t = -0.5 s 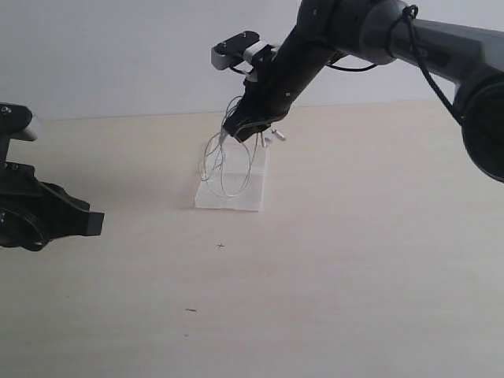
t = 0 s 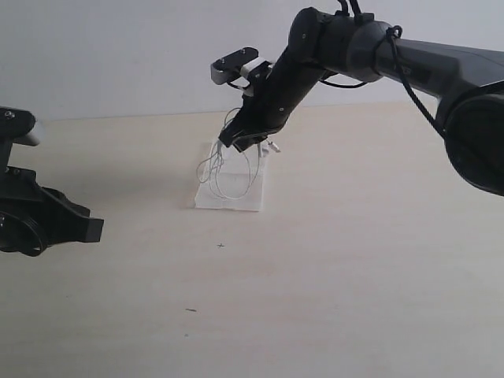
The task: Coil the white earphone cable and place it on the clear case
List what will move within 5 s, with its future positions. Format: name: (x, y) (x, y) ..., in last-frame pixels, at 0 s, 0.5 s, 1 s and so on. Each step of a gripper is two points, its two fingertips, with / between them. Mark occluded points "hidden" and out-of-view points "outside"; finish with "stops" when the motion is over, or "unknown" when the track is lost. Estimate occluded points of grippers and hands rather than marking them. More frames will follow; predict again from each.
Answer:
white earphone cable: (235, 161) (229, 168) (224, 175) (225, 175) (231, 174) stops
robot's right gripper: (238, 149)/(244, 145) (236, 169)/(242, 166) (218, 176)/(236, 168) (221, 181)/(247, 173) (224, 152)/(251, 143) (283, 130)/(284, 130) (305, 142)/(305, 142) (432, 51)/(433, 51) outside outside outside

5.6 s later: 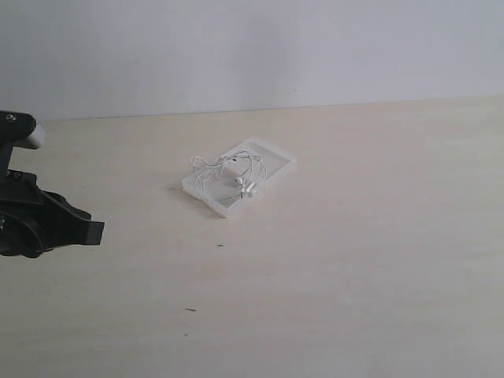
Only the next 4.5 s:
robot's left gripper: (86, 222)/(86, 223) (85, 220)/(85, 220) outside outside outside outside outside stops

